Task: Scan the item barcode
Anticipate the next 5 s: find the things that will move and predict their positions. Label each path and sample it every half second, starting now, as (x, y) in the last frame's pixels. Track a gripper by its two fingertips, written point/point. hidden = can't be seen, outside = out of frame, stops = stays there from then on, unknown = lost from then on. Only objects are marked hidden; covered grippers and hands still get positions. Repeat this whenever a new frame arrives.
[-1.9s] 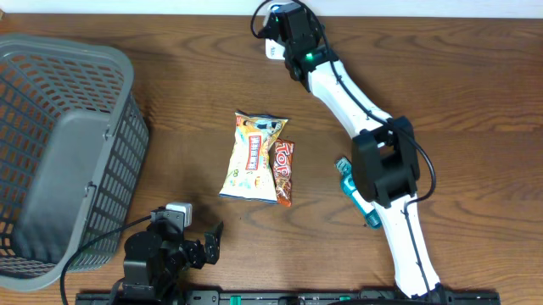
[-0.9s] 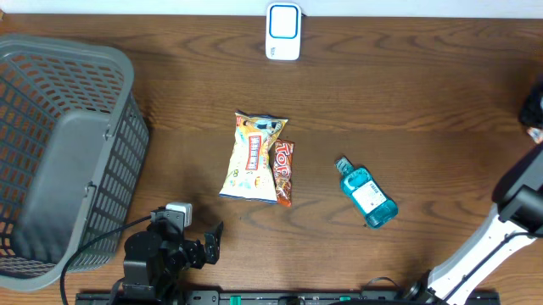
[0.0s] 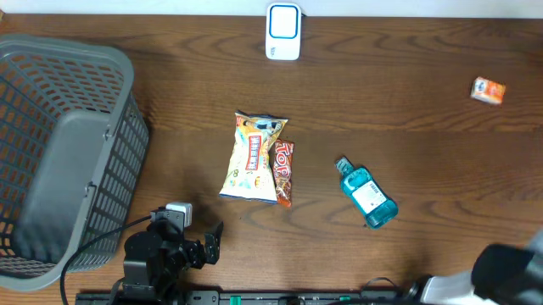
small orange box: (488, 91) (489, 90) hidden (516, 97) hidden (535, 107) stops
teal mouthwash bottle: (367, 194) (367, 194) (367, 194) (367, 194) (367, 194) (367, 194) (367, 194) (367, 194) (366, 194) (363, 194) (355, 189)
robot's right gripper: outside outside (464, 65)/(464, 65) (497, 92)/(497, 92) outside (507, 41)/(538, 61) (373, 95)/(419, 104) (343, 183)/(387, 176) (342, 205)/(378, 189) (342, 196)/(366, 182) (323, 188)/(344, 176)

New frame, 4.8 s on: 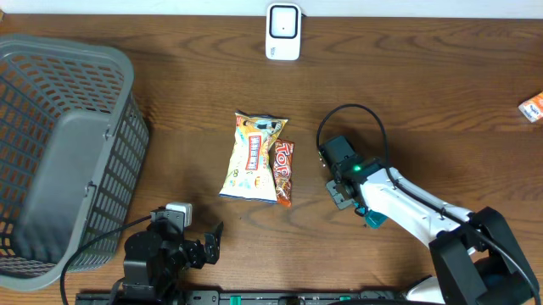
teal mouthwash bottle: (361, 194) (345, 181) (328, 169) (326, 172) (325, 178) (325, 180) (325, 180) (325, 180) (325, 180) (326, 180) (321, 182)
robot's right gripper: (339, 194)/(359, 182) (303, 171)/(324, 164) (319, 151)/(329, 154) (321, 151)/(338, 160) (328, 159)/(347, 170) (323, 159)/(359, 168) (315, 179)/(355, 182) (309, 177)/(350, 177) (309, 195)/(341, 192) (315, 195)/(336, 193) (316, 197)/(325, 195)

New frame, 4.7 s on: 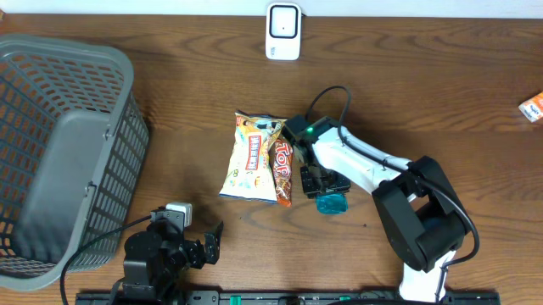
teal mouthwash bottle: (327, 180) (322, 179) (321, 166) (316, 153) (315, 152) (315, 152) (315, 152) (315, 152) (317, 152) stops
robot's right gripper: (319, 195)/(337, 192) (317, 197)/(326, 195) (313, 170)/(321, 168) (308, 165)/(326, 160) (304, 158)/(328, 152) (305, 150)/(335, 143) (304, 145)/(342, 137) (307, 165)/(342, 158) (314, 173)/(343, 168) (321, 173)/(334, 167) (324, 173)/(331, 169)

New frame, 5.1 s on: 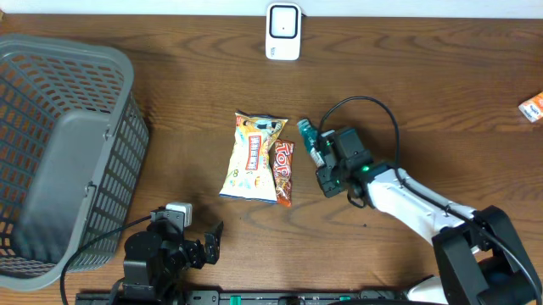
teal mouthwash bottle: (320, 153) (310, 154) (305, 161) (300, 179) (298, 178) (299, 107) (287, 46) (288, 10) (293, 13) (350, 21) (461, 50)
robot's right gripper: (322, 175)/(330, 172) (311, 178)/(317, 173) (312, 190)/(318, 183) (310, 220)/(314, 213) (309, 212)/(312, 204) (311, 131)/(319, 125) (298, 75)/(306, 69) (305, 30)/(312, 23) (301, 21)/(307, 14) (348, 43)/(354, 36) (483, 91)/(494, 89)

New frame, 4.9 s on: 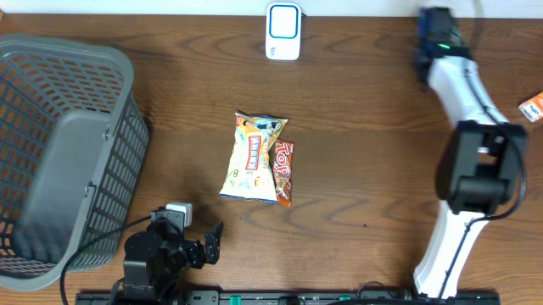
teal mouthwash bottle: (444, 30) (528, 130) stops
red candy bar: (283, 172) (283, 172) (283, 172) (283, 172) (282, 173) (288, 172) (296, 172) (301, 170) (294, 165) (287, 157) (285, 144)
yellow snack bag: (253, 157) (253, 157) (253, 157) (253, 157) (249, 157) (244, 158) stops
robot's right gripper: (460, 69)/(470, 65) (522, 133)/(534, 136) (479, 65)/(517, 82) (334, 84)/(361, 95) (275, 161)/(298, 155) (274, 172)/(294, 163) (295, 177)/(295, 177) (297, 174)/(297, 174) (291, 169)/(291, 169) (285, 161)/(285, 161) (286, 159)/(286, 159)

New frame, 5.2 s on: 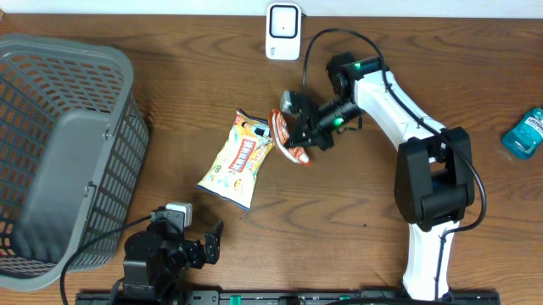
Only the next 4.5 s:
red candy bar: (286, 138) (298, 81) (300, 58) hidden (300, 93) (300, 93) (317, 89) (388, 82) (478, 99) (498, 110)
robot's right gripper: (286, 141)/(286, 141) (294, 81)/(294, 81) (289, 37)/(289, 37) (299, 38)/(299, 38) (313, 55)/(317, 53) (298, 89)/(325, 67) (315, 97)/(316, 96) (402, 92)/(402, 92) (496, 115)/(497, 115) (505, 48)/outside

